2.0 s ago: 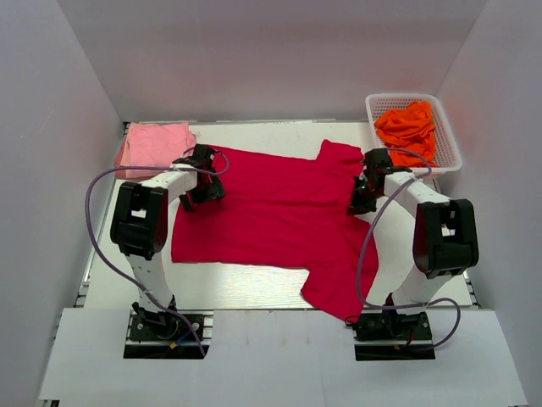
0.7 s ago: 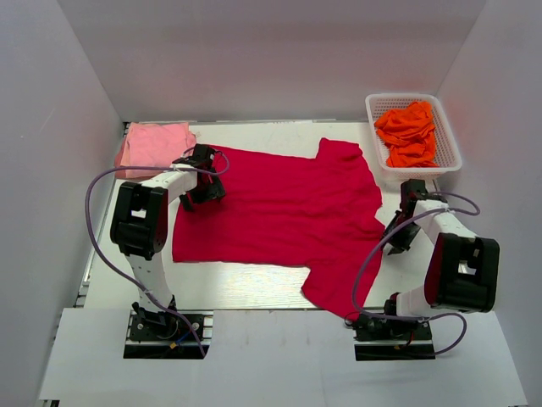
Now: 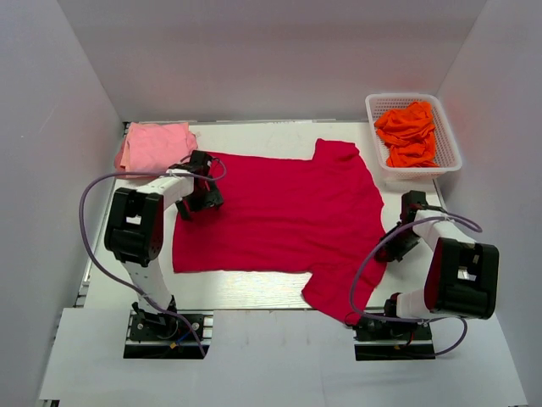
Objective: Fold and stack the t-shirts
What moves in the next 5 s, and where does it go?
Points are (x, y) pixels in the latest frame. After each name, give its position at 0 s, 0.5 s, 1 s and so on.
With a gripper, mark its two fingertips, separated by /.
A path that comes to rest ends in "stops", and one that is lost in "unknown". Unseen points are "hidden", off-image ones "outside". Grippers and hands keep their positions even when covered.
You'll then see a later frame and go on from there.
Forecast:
red t-shirt: (286, 226) (288, 229) (288, 229) (291, 218) (293, 210) (293, 209) (293, 209) (293, 209) (293, 209) (293, 208) (291, 201)
robot's left gripper: (191, 219)/(215, 209) (193, 193)/(218, 183) (201, 179)/(224, 172) (203, 167)/(225, 159) (204, 159)/(225, 150) (191, 172)/(216, 158) (174, 274)/(195, 254) (182, 265)/(190, 256) (188, 257)/(188, 257) (187, 255)/(187, 255) (189, 241)/(189, 241)
robot's right gripper: (377, 257)/(380, 261) (373, 190)/(386, 198) (351, 174)/(363, 179) (338, 150)/(351, 154) (328, 130)/(348, 135) (312, 132)/(337, 135) (347, 241)/(372, 254) (344, 271)/(369, 284) (337, 285)/(360, 295) (342, 290)/(353, 293) (338, 253)/(338, 253)

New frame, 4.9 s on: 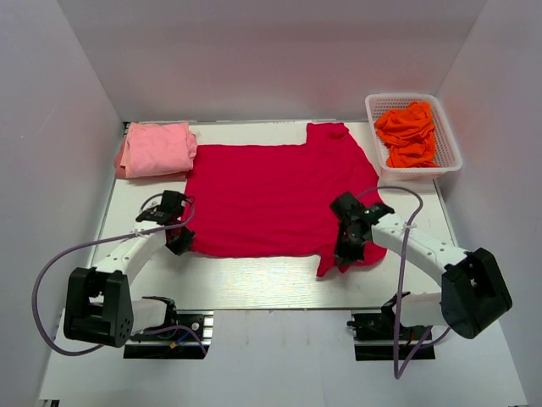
red t-shirt: (291, 203) (290, 191) (289, 185) (289, 182) (289, 182) (289, 182) (288, 182) (285, 184) (284, 185) (284, 186) (289, 222)
robot's left gripper: (188, 248)/(188, 248) (190, 221)/(190, 221) (188, 205)/(188, 205) (182, 204)/(199, 185) (181, 197)/(200, 180) (198, 215)/(218, 199) (193, 216)/(214, 200) (189, 218)/(210, 203) (189, 218)/(210, 205) (191, 221)/(213, 207) (189, 260)/(209, 242)
robot's right gripper: (339, 264)/(339, 264) (347, 202)/(347, 202) (351, 179)/(351, 179) (336, 165)/(349, 167) (329, 179)/(353, 185) (328, 180)/(352, 181) (329, 179)/(343, 177) (346, 168)/(355, 167) (335, 165)/(358, 160) (325, 206)/(349, 209) (335, 241)/(359, 249)

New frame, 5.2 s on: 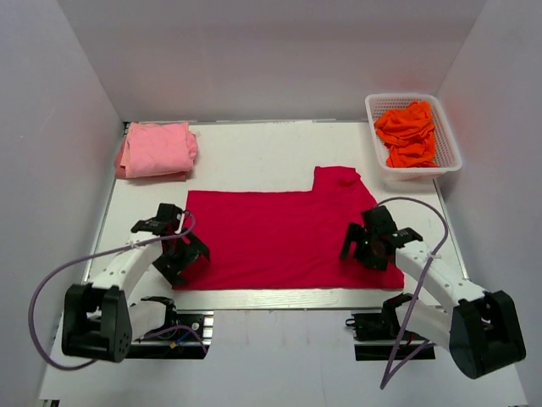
red t-shirt: (291, 237) (291, 237) (291, 237) (291, 237) (291, 237) (291, 240) (287, 240) (288, 244) (290, 250) (292, 254) (292, 255)
robot's left gripper: (187, 281)/(207, 259) (174, 220)/(194, 200) (181, 207)/(196, 196) (193, 198)/(193, 198) (193, 198)/(193, 198) (190, 213)/(190, 213) (187, 194)/(187, 194) (187, 201)/(187, 201) (187, 231)/(187, 231) (170, 263)/(191, 241) (186, 233)/(206, 213)
robot's right gripper: (341, 257)/(366, 265) (336, 190)/(362, 196) (335, 163)/(359, 168) (335, 166)/(358, 169) (343, 169)/(343, 169) (362, 175)/(362, 175) (374, 189)/(374, 189) (372, 193)/(372, 193) (375, 221)/(375, 221) (361, 239)/(385, 253) (335, 219)/(359, 226)

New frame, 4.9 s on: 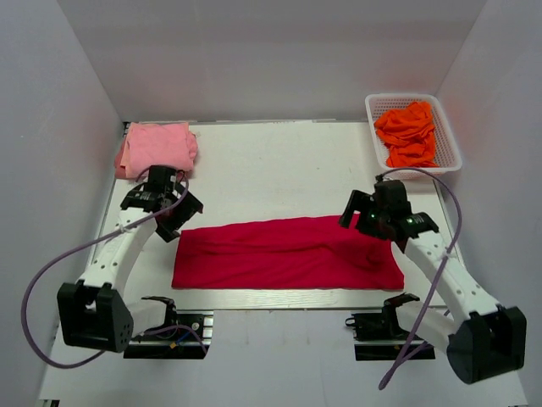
red t-shirt: (292, 254) (291, 256) (291, 256) (291, 256) (291, 256) (291, 256) (288, 262) stops
robot's left gripper: (179, 233)/(200, 212) (190, 272)/(211, 253) (180, 250)/(202, 230) (175, 243)/(198, 224) (174, 249)/(198, 231) (177, 254)/(200, 236) (181, 254)/(204, 236) (185, 251)/(208, 234) (185, 260)/(208, 244) stops
robot's right gripper: (339, 221)/(363, 229) (341, 240)/(366, 249) (339, 226)/(364, 232) (341, 235)/(353, 237) (349, 241)/(350, 241) (340, 256)/(340, 256) (327, 275)/(348, 283) (335, 244)/(361, 252) (341, 254)/(368, 260) (349, 268)/(378, 274) (327, 255)/(352, 261)

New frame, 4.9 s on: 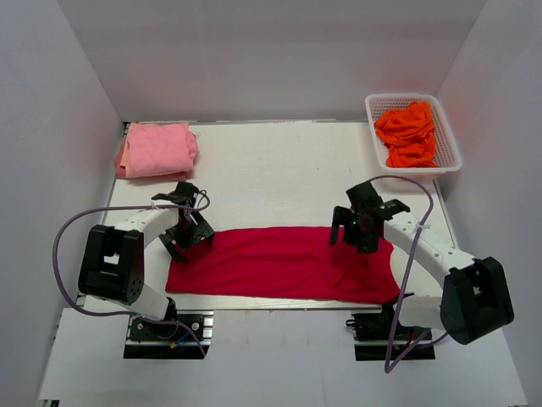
red t-shirt: (287, 263) (284, 268) (284, 268) (284, 268) (283, 268) (282, 267) (274, 243) (270, 228) (272, 226) (274, 219) (278, 209)
robot's left gripper: (185, 260)/(208, 244) (185, 260)/(208, 244) (184, 259)/(207, 244) (184, 259)/(207, 244) (183, 259)/(206, 244) (181, 256)/(204, 242) (183, 260)/(206, 245) (224, 288)/(251, 277) (218, 255)/(247, 249) stops
robot's right gripper: (331, 245)/(357, 250) (332, 280)/(355, 289) (352, 251)/(380, 260) (339, 286)/(368, 288) (325, 261)/(354, 263) (339, 256)/(367, 262) (325, 224)/(349, 229) (279, 149)/(298, 144) (259, 147)/(279, 143) (262, 215)/(286, 217) (279, 176)/(301, 181)

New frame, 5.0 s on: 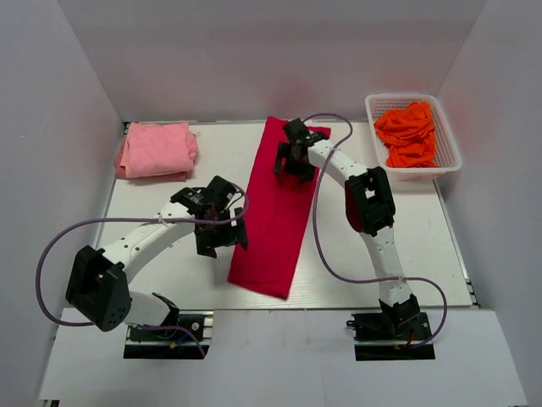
red t-shirt: (279, 207) (292, 196) (299, 190) (299, 190) (300, 190) (296, 202) (295, 196) (296, 183) (296, 179) (294, 175) (293, 173)
robot's left gripper: (217, 255)/(246, 249) (229, 256)/(256, 250) (254, 257)/(278, 254) (265, 267)/(281, 265) (274, 265)/(274, 265) (266, 286)/(266, 286) (270, 268)/(270, 268) (271, 206)/(271, 206) (269, 187)/(269, 187) (268, 180)/(268, 180) (256, 160)/(278, 151)
robot's right gripper: (279, 176)/(302, 181) (287, 155)/(308, 152) (315, 207)/(338, 210) (312, 268)/(330, 277) (324, 269)/(324, 269) (324, 279)/(324, 279) (329, 262)/(329, 262) (331, 203)/(331, 203) (326, 180)/(326, 180) (323, 176)/(323, 176) (315, 156)/(326, 161)

